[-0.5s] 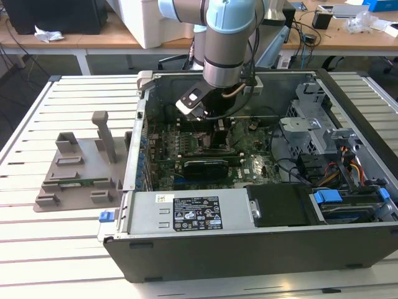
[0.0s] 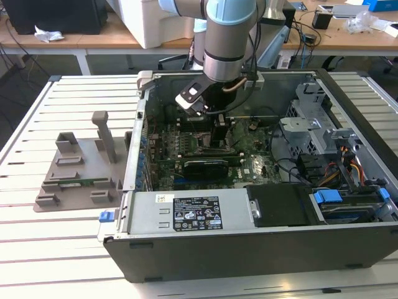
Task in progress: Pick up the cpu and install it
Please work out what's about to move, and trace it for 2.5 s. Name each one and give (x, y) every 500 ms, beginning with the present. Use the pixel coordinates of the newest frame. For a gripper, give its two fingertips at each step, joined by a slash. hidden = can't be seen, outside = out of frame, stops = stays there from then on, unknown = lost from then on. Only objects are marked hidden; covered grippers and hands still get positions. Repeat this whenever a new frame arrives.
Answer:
gripper: (212, 145)/(209, 131) (211, 141)/(209, 133) (210, 139)/(210, 139) (210, 140)/(210, 140) (213, 141)/(213, 141) (215, 135)/(215, 135)

